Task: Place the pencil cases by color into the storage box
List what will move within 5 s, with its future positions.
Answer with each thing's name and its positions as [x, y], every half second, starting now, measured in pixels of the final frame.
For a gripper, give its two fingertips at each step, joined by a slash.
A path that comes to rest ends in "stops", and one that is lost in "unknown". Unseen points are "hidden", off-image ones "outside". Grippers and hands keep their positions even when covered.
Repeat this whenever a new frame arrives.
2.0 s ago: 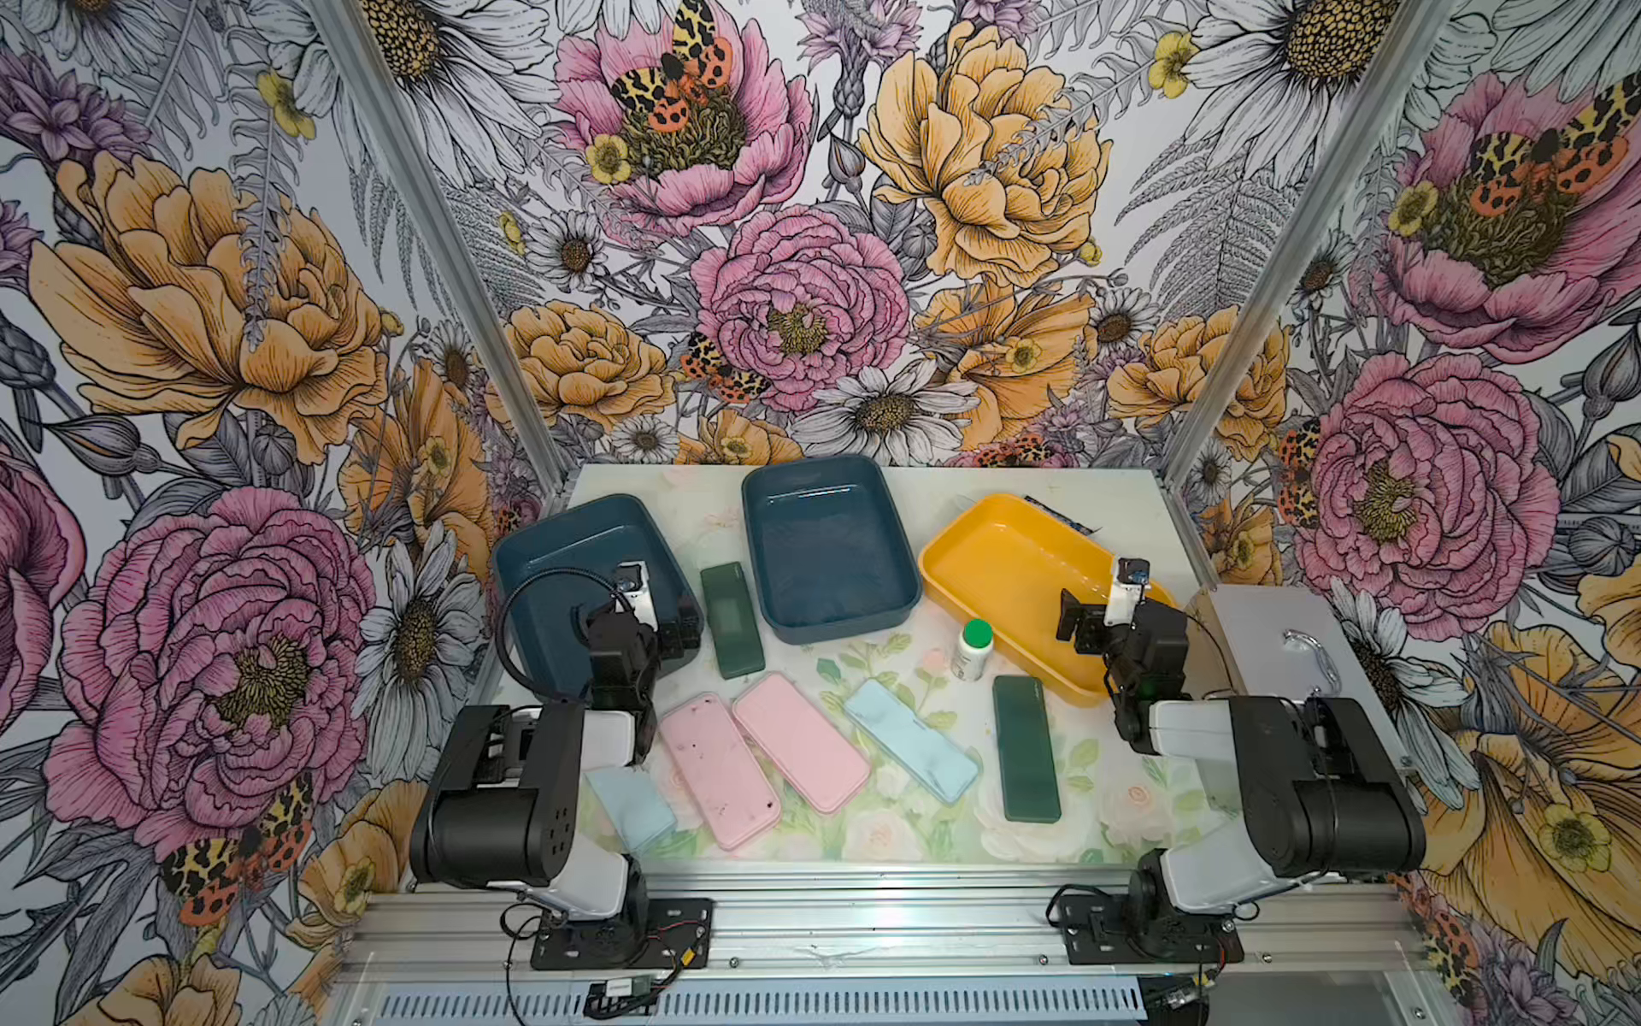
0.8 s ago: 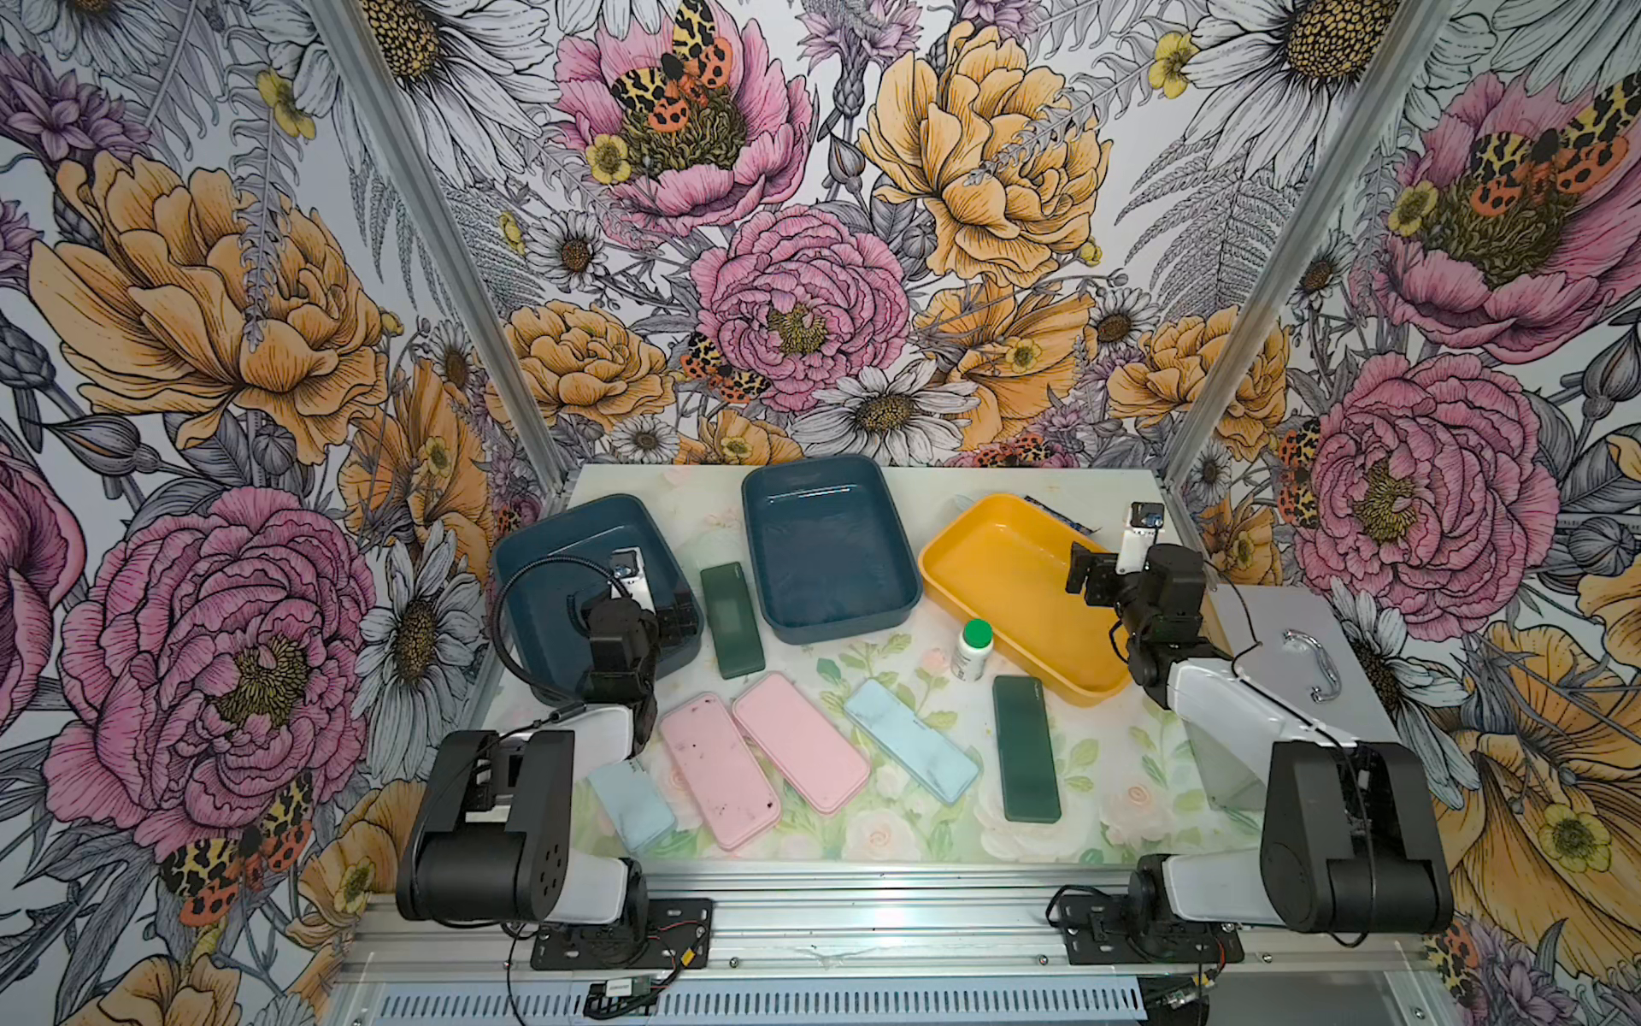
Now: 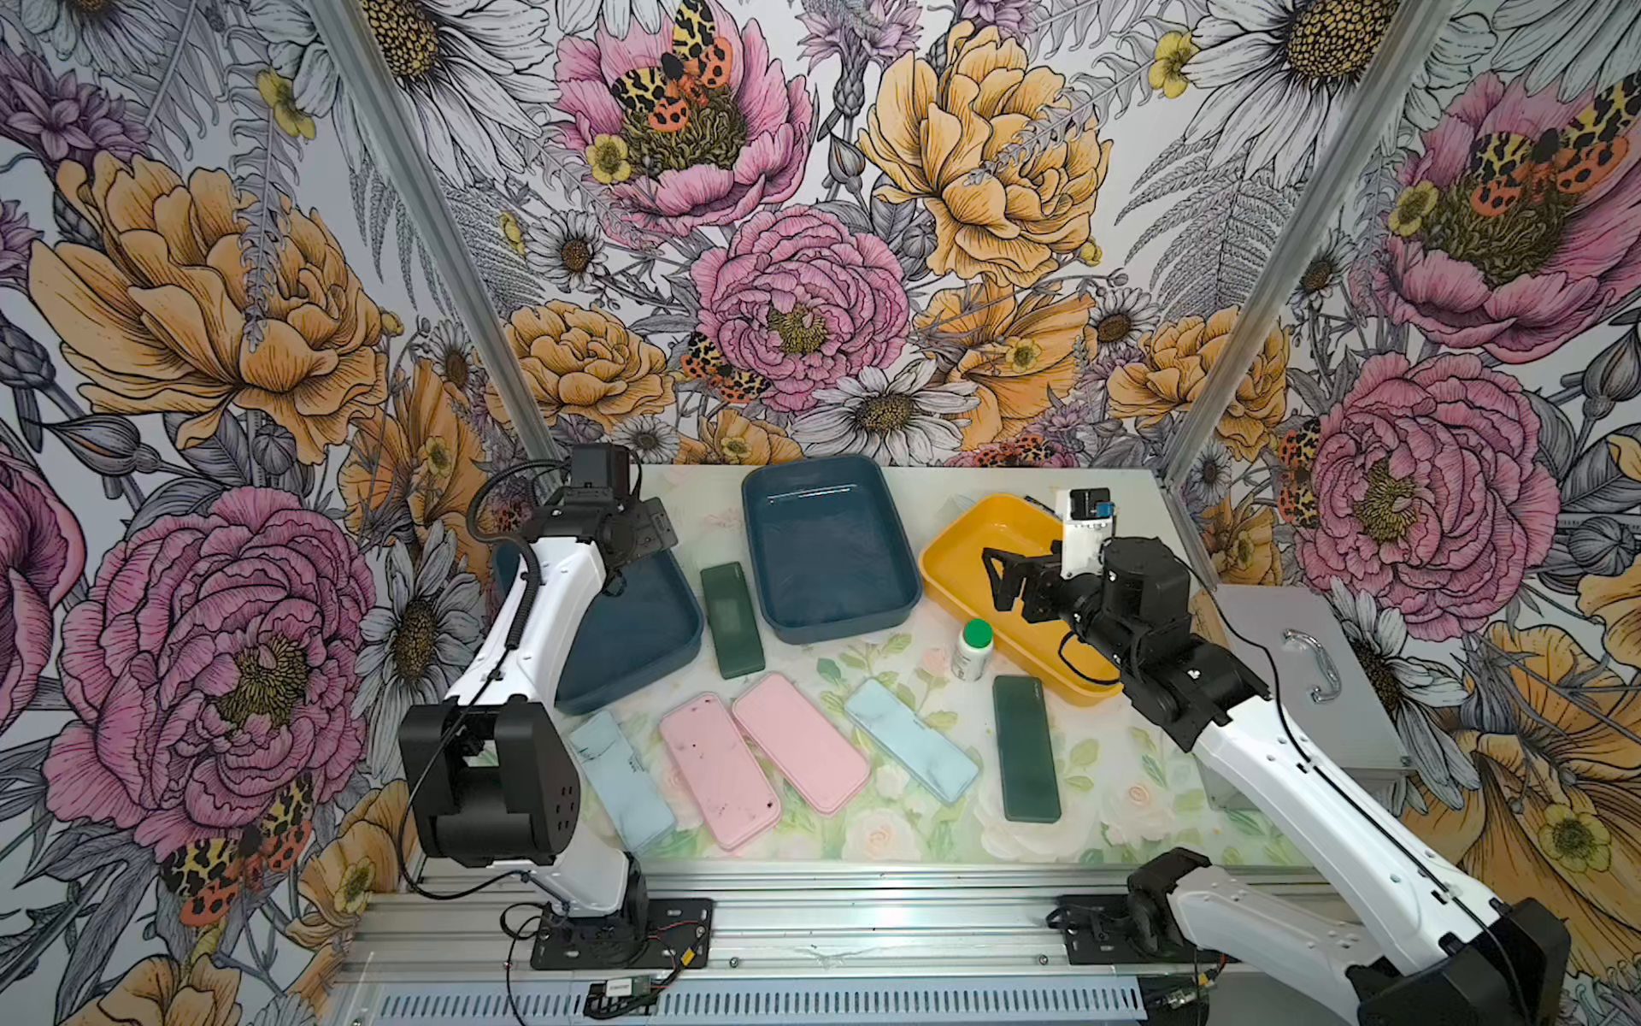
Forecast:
dark teal storage box: [597, 600] [597, 600] [597, 600] [597, 600] [595, 600] [590, 602] [594, 593] [618, 573] [616, 552] [602, 542] [605, 535]
left gripper: [615, 523]/[667, 521] [608, 525]/[651, 503] [639, 525]/[680, 498] [671, 535]/[708, 512] [652, 542]/[685, 520] [646, 545]/[674, 528] [660, 541]/[682, 527] [693, 528]/[714, 517] [696, 517]/[718, 509] stops
right gripper: [987, 557]/[1046, 569] [891, 587]/[945, 590] [869, 589]/[919, 594] [921, 564]/[969, 569] [936, 560]/[979, 569] [939, 559]/[982, 569] [942, 560]/[985, 571] [952, 564]/[993, 574] [952, 586]/[995, 592] [945, 597]/[988, 602] [944, 600]/[987, 605]

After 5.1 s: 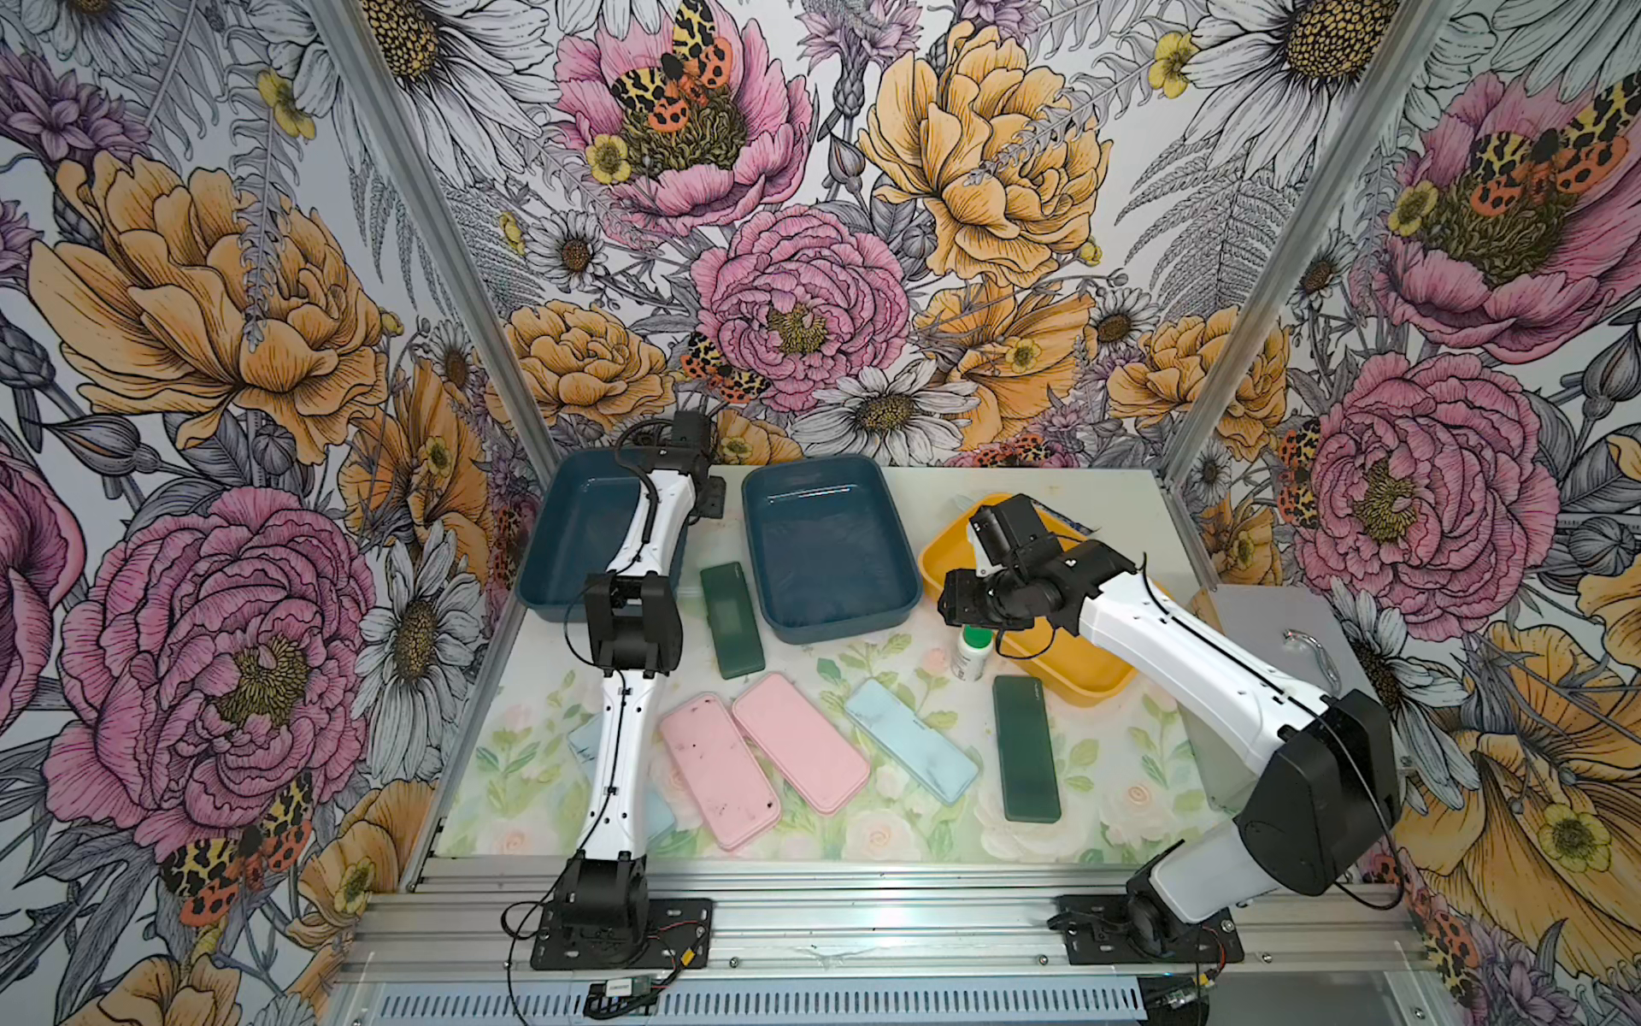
left gripper: [685, 518]/[715, 513] [680, 505]/[718, 500] [742, 524]/[797, 506] [753, 498]/[804, 468] [735, 481]/[785, 442] [715, 476]/[766, 427] [718, 485]/[769, 436] [718, 485]/[769, 437] [718, 487]/[769, 441] [714, 494]/[765, 446] [708, 500]/[760, 451]
right gripper: [944, 600]/[987, 605] [933, 582]/[982, 587] [947, 568]/[1000, 573] [1012, 593]/[1067, 596] [1032, 636]/[1090, 632] [1016, 632]/[1068, 624] [992, 617]/[1040, 610] [980, 628]/[1026, 620] [975, 636]/[1021, 626] [981, 634]/[1019, 626] [971, 609]/[1005, 603]

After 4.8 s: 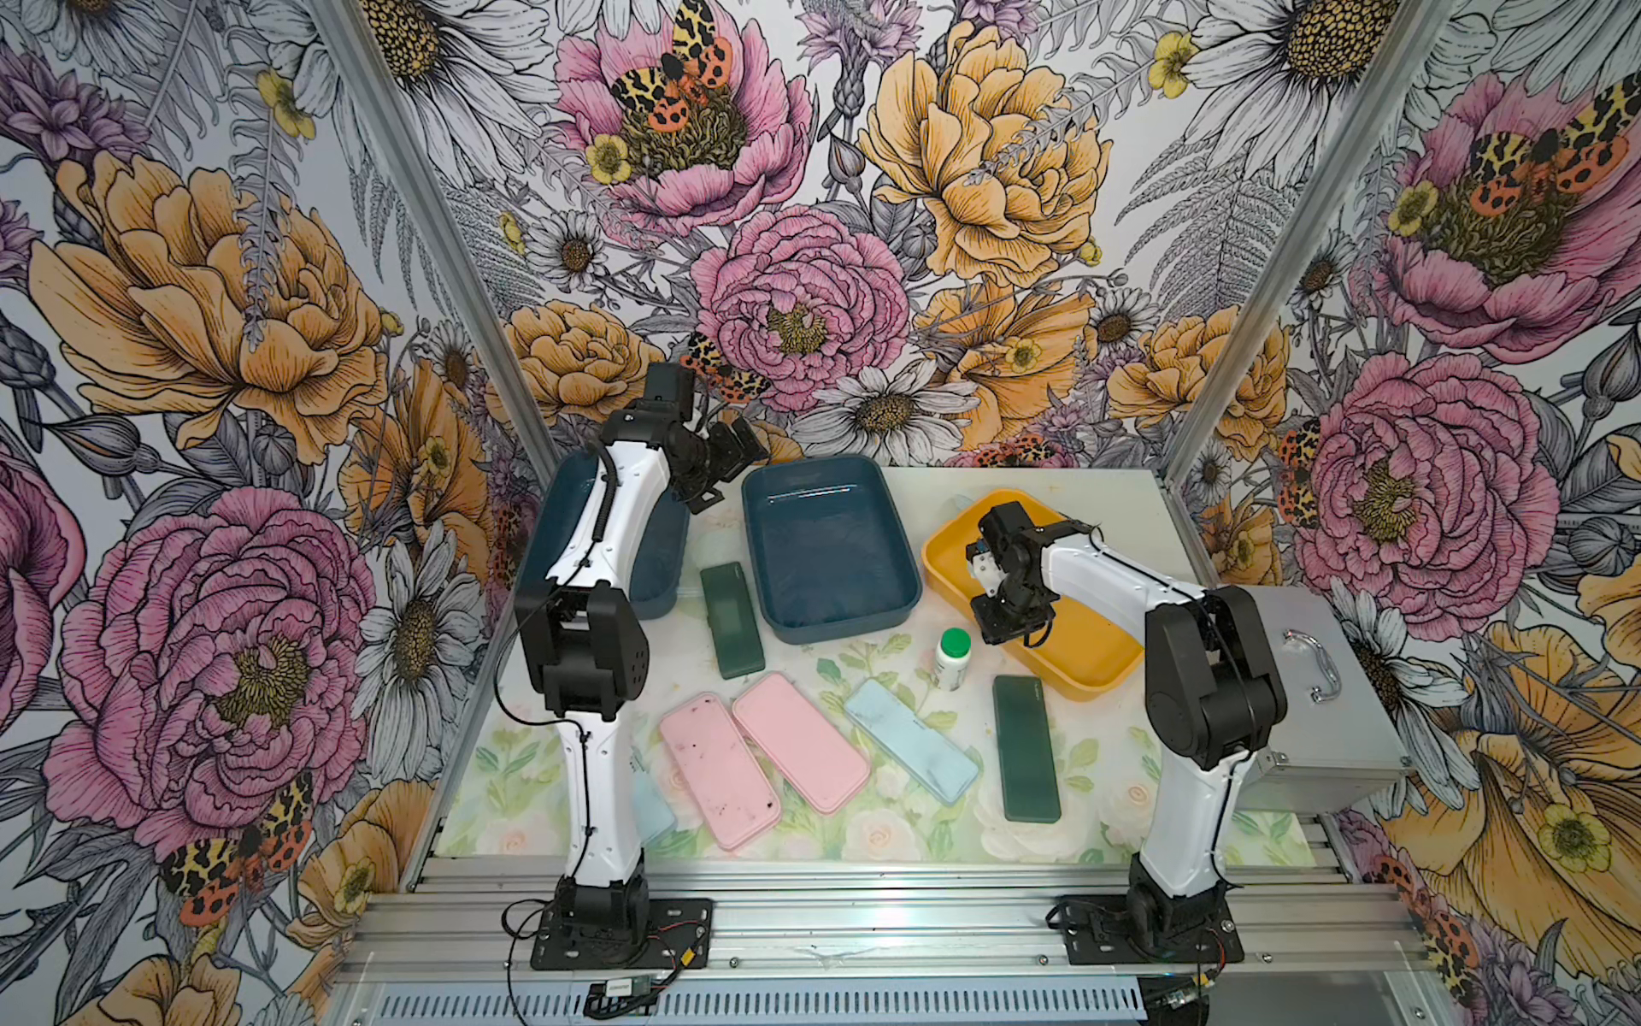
yellow storage box: [1046, 593] [1046, 589] [1046, 579] [1052, 567] [1057, 558] stops
left gripper: [710, 500]/[762, 451] [704, 500]/[758, 451] [697, 497]/[751, 447] [692, 497]/[746, 447] [693, 500]/[746, 453] [702, 500]/[753, 456] [721, 510]/[770, 477] [738, 524]/[775, 505] [744, 529]/[779, 514] [760, 526]/[796, 510] [771, 522]/[813, 502]
right gripper: [982, 631]/[1018, 623] [959, 585]/[991, 579] [954, 548]/[983, 546] [965, 524]/[992, 525] [971, 512]/[998, 515] [968, 507]/[998, 509] [970, 501]/[1011, 504] [984, 513]/[1036, 518] [1001, 536]/[1056, 541] [1012, 550]/[1068, 555] [1017, 555]/[1075, 562]

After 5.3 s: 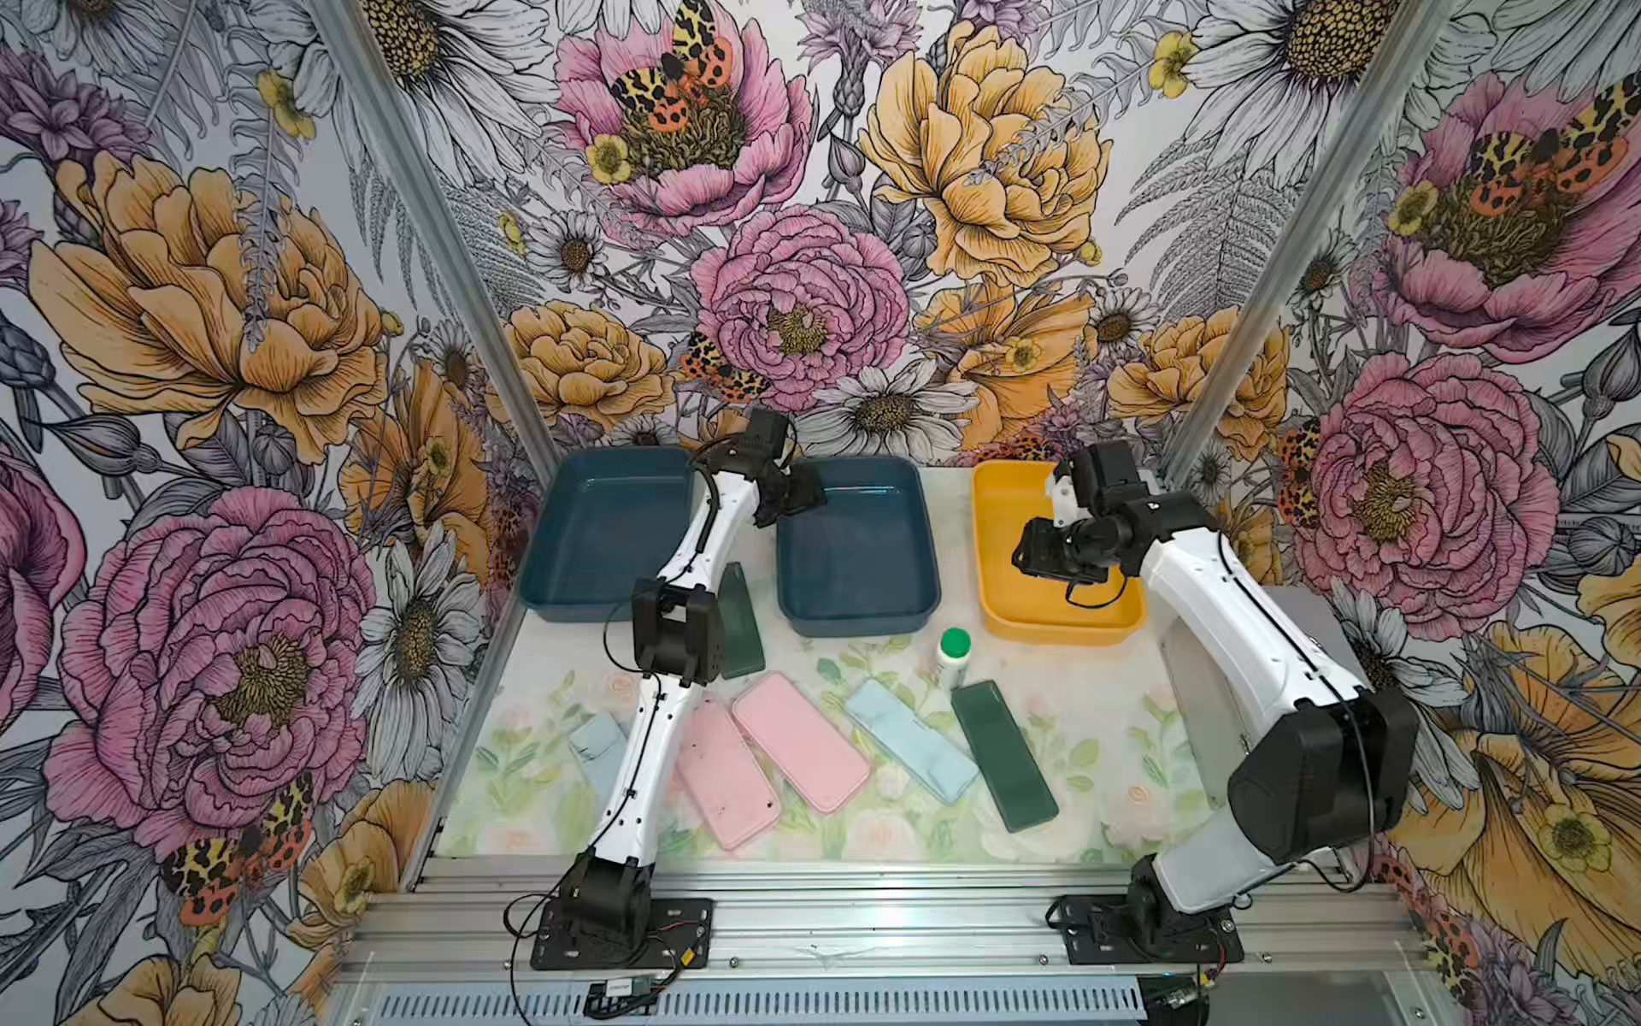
light blue pencil case: [913, 739] [913, 739] [913, 739] [913, 739] [913, 739] [913, 739] [913, 739] [909, 726] [905, 669] [944, 587] [1025, 536]
left gripper: [774, 521]/[820, 498] [779, 516]/[828, 490] [747, 540]/[794, 513] [714, 591]/[757, 559] [686, 679]/[718, 641] [678, 697]/[706, 661] [669, 688]/[697, 650] [667, 681]/[697, 643] [668, 673]/[697, 637] [675, 654]/[707, 618] [689, 616]/[727, 580]
right gripper: [1018, 557]/[1077, 564] [1013, 577]/[1077, 587] [1022, 673]/[1083, 680] [1012, 744]/[1071, 741] [961, 758]/[1017, 735] [910, 747]/[962, 716] [891, 755]/[945, 720] [892, 748]/[940, 716] [893, 693]/[945, 666] [932, 613]/[989, 593] [1002, 547]/[1062, 541]

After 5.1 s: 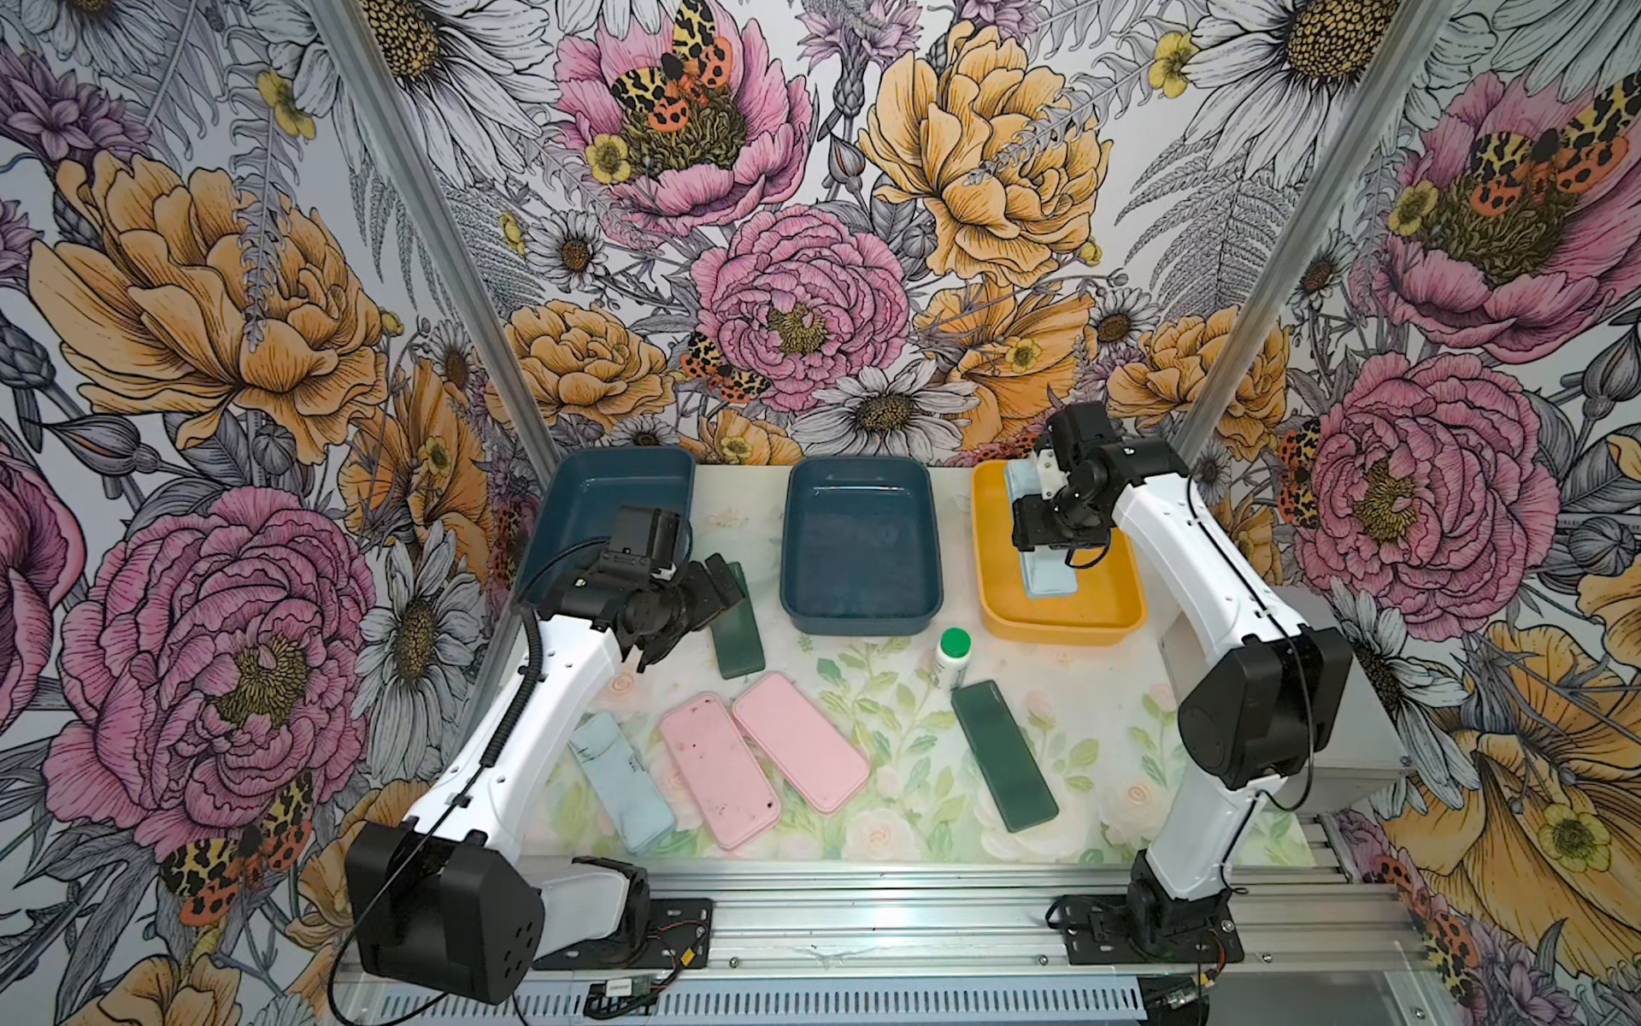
light blue pencil case: [1041, 526] [1035, 523] [1030, 538] [1028, 544] [1028, 544] [1020, 545] [1007, 548] [1001, 557] stops
dark green pencil case: [733, 618] [733, 618] [733, 618] [733, 618] [733, 618] [733, 618] [733, 618] [733, 618] [733, 618] [730, 618] [700, 578]
left gripper: [692, 608]/[731, 572] [708, 584]/[756, 552] [713, 572]/[771, 541] [707, 585]/[775, 556] [694, 614]/[772, 588] [692, 618]/[772, 592] [692, 616]/[772, 590] [690, 614]/[772, 588] [692, 619]/[772, 596] [692, 619]/[763, 601] [665, 578]/[733, 564]
right gripper: [1015, 534]/[1077, 531] [1009, 526]/[1067, 525] [1004, 539]/[1059, 538] [1002, 543]/[1056, 543] [1002, 541]/[1056, 541] [996, 542]/[1049, 542] [985, 543]/[1037, 545] [976, 546]/[1037, 552] [989, 530]/[1057, 538] [1011, 522]/[1077, 530] [1021, 528]/[1086, 536]

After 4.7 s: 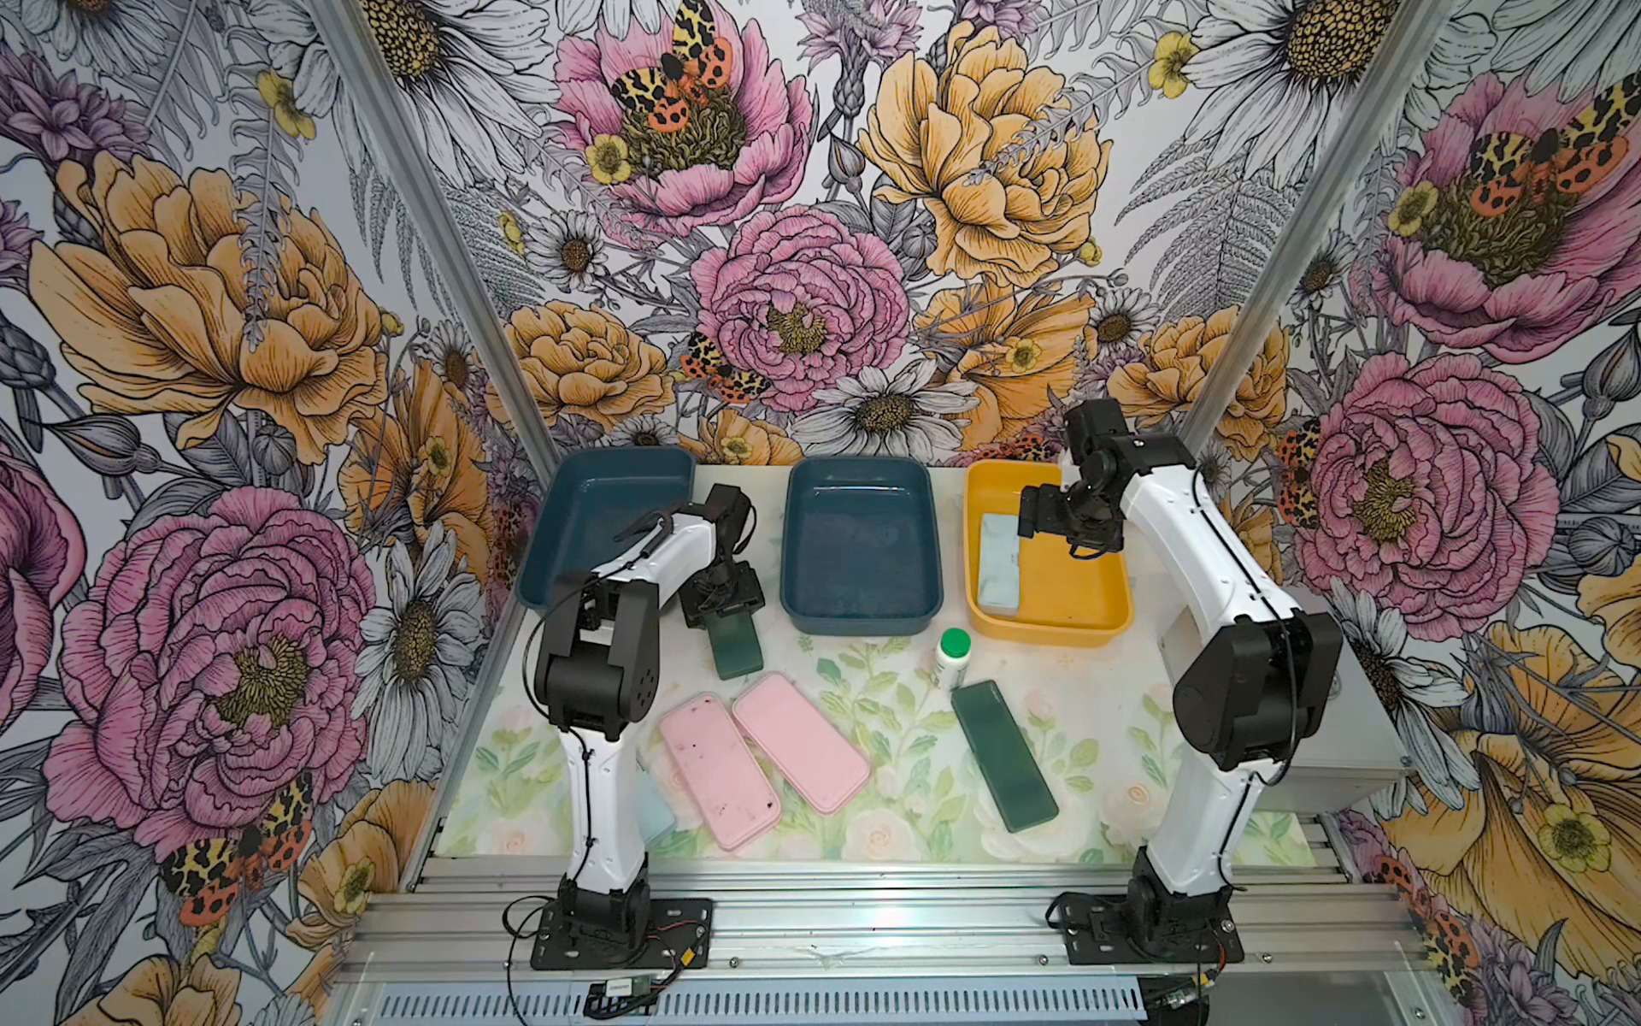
dark green pencil case: [728, 618] [682, 551] [623, 508] [622, 505] [636, 521] [644, 529] stops
left gripper: [692, 618]/[759, 603] [646, 551]/[715, 539] [592, 504]/[654, 496] [594, 502]/[651, 494] [608, 518]/[662, 511] [612, 528]/[670, 519] [606, 504]/[665, 494] [617, 494]/[674, 482] [668, 562]/[717, 538] [705, 631]/[744, 595] [705, 631]/[744, 595]
right gripper: [1021, 521]/[1085, 528] [1021, 534]/[1087, 541] [971, 549]/[1037, 553] [937, 567]/[1000, 570] [916, 581]/[975, 581] [913, 580]/[972, 580] [933, 591]/[995, 593] [978, 644]/[1042, 649] [1008, 727]/[1072, 730] [997, 759]/[1062, 757] [974, 777]/[1044, 762]

